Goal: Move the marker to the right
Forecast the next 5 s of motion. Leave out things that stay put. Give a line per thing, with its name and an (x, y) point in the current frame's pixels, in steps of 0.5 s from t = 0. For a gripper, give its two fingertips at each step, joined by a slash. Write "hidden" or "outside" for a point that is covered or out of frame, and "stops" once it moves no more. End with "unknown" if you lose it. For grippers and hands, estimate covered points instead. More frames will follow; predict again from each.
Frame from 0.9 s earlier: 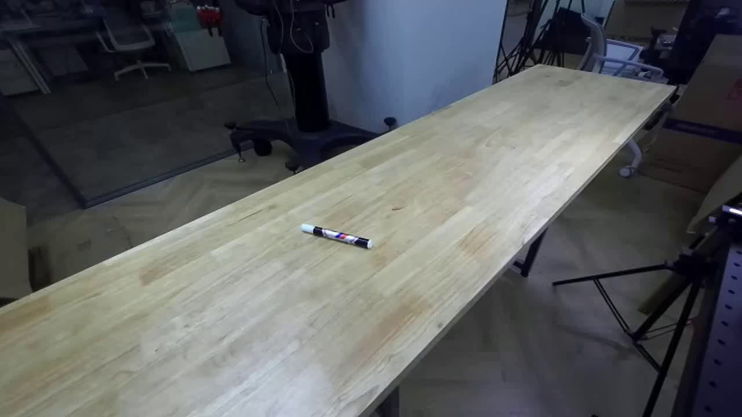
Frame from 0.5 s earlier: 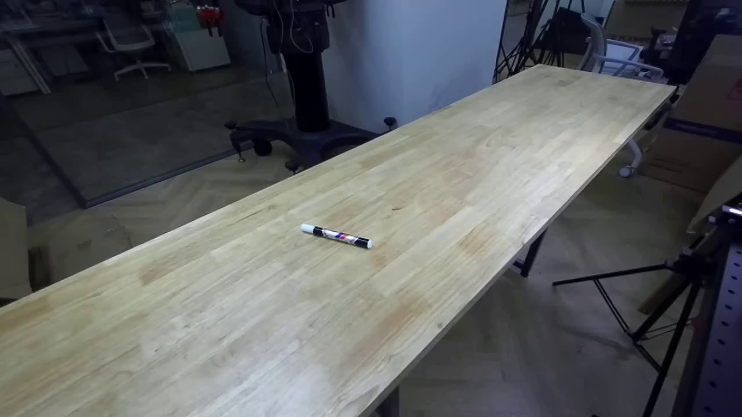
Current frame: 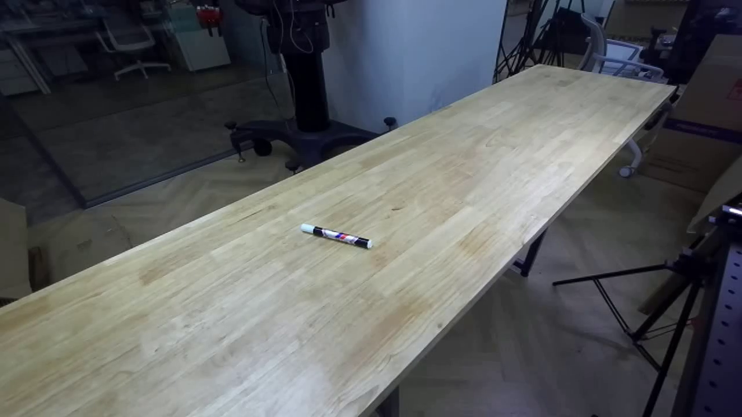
gripper: outside outside (604, 73)/(577, 88) (488, 125)/(467, 150) (459, 129)/(432, 152) (432, 166)/(420, 197) (408, 182)/(403, 214) (397, 187)/(384, 215) (365, 203)/(345, 230) (335, 207)/(309, 235) (343, 215)/(318, 242)

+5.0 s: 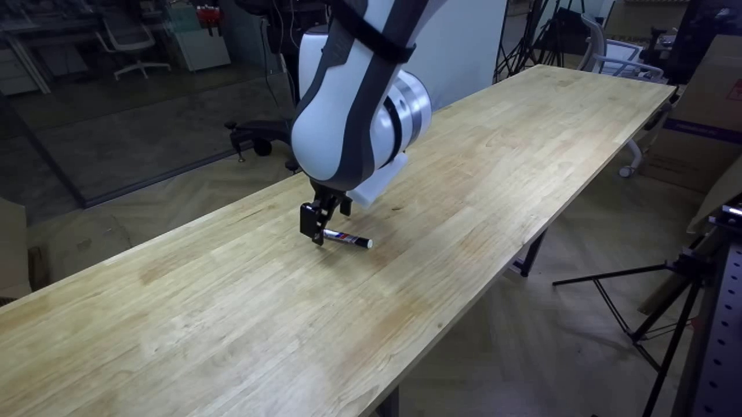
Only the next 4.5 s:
black and white marker: (336, 236) (339, 235) (341, 234) (357, 221) (403, 192) (460, 194) (474, 208) (459, 217) (446, 221) (438, 225)
gripper: (343, 215)/(318, 242) (334, 222)/(321, 236) (327, 227)/(323, 232) (338, 224)/(333, 230) (383, 177)/(377, 182) (451, 181)/(444, 185) (465, 185)/(458, 188) (444, 203)/(437, 205) (436, 206)/(429, 208) (438, 205)/(416, 210)

